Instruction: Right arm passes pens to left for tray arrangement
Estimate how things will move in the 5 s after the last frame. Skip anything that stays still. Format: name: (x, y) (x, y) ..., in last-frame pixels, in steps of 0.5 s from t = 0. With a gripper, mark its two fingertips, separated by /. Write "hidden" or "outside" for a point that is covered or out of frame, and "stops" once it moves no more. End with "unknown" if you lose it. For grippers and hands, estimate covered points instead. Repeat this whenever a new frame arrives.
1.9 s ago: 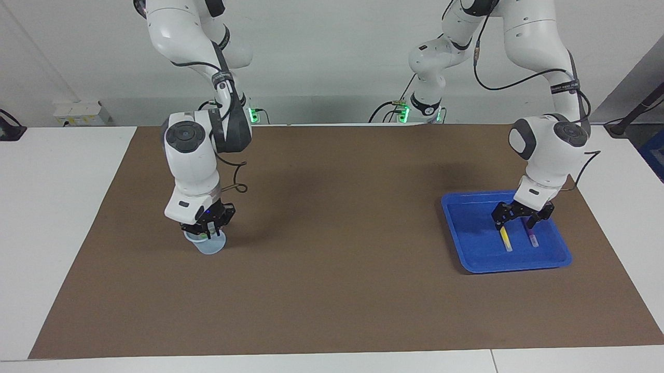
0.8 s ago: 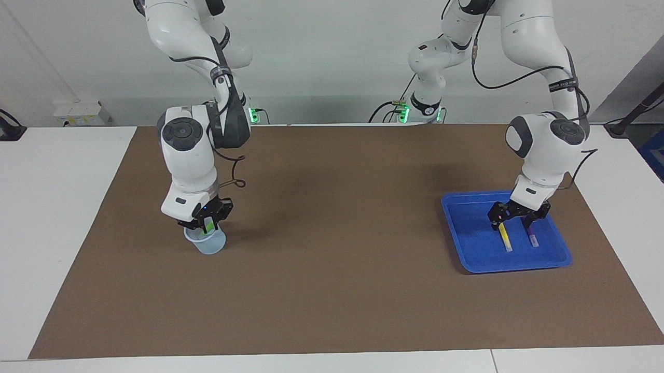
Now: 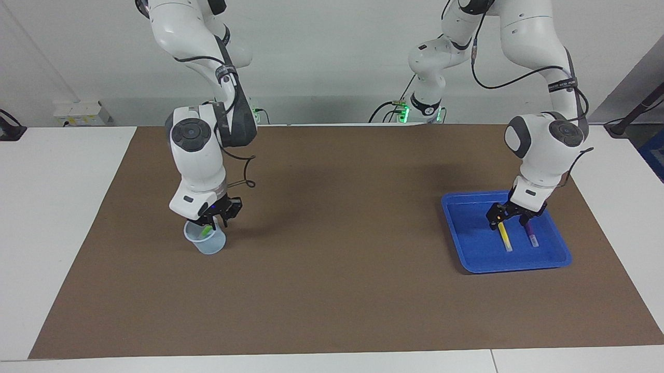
robot's left gripper: (495, 229)/(522, 224) (495, 229)/(522, 224) (494, 229)/(521, 224) (490, 228)/(516, 223) (484, 227)/(509, 221) (470, 228)/(492, 220) (452, 226)/(471, 216) (438, 225)/(455, 213) stops
robot's right gripper: (215, 228)/(225, 225) (213, 228)/(224, 225) (212, 227)/(223, 224) (209, 225)/(220, 222) (208, 225)/(219, 222) (208, 227)/(219, 224) (208, 228)/(219, 225) (209, 229)/(220, 226) (209, 229)/(216, 227) (206, 229)/(213, 227) (193, 224)/(200, 223)

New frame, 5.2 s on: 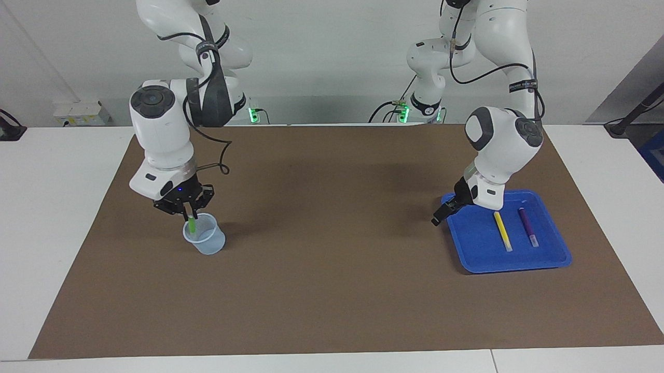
green pen: (193, 226) (198, 207) (228, 198) (290, 200) (338, 198) (383, 197) (384, 199) (383, 199) (383, 198) (385, 199) (389, 194)
robot's left gripper: (436, 224)/(453, 213) (436, 224)/(453, 213) (426, 221)/(438, 209) (403, 212)/(406, 195) (391, 210)/(387, 188) (371, 207)/(364, 184) (386, 213)/(377, 190) (381, 210)/(376, 194) (381, 206)/(379, 202) (381, 206)/(379, 201) (386, 203)/(386, 199)
robot's right gripper: (188, 219)/(195, 217) (191, 197)/(199, 195) (216, 188)/(223, 187) (278, 190)/(284, 190) (334, 191)/(340, 191) (367, 187)/(372, 187) (366, 188)/(371, 189) (366, 188)/(371, 189) (367, 187)/(372, 187) (366, 187)/(372, 187) (334, 190)/(360, 192)

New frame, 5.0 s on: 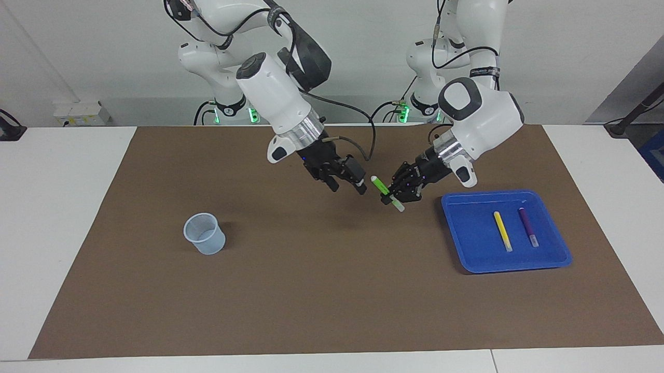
green pen: (387, 194) (415, 193) (443, 197) (478, 207) (489, 219) (486, 230) (479, 229) (474, 228) stops
robot's left gripper: (385, 203)/(384, 199) (411, 201)/(413, 198) (438, 205)/(442, 204) (475, 210)/(481, 209) (489, 228)/(495, 228) (482, 235)/(488, 235) (475, 234)/(481, 234) (471, 233)/(476, 233) stops
robot's right gripper: (338, 190)/(363, 192) (255, 184)/(286, 183) (186, 167)/(221, 164) (162, 160)/(198, 159) stops

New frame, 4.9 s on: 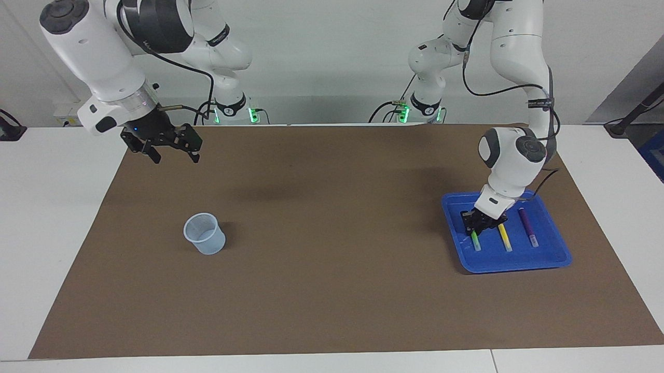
robot's left gripper: (470, 235)/(477, 235) (469, 235)/(478, 235) (466, 233)/(494, 233) (481, 234)/(510, 232) (498, 215)/(530, 212) (505, 199)/(539, 196) (503, 191)/(538, 188) (501, 170)/(537, 166) (505, 152)/(541, 148) (506, 147)/(542, 143) (497, 145)/(532, 146)

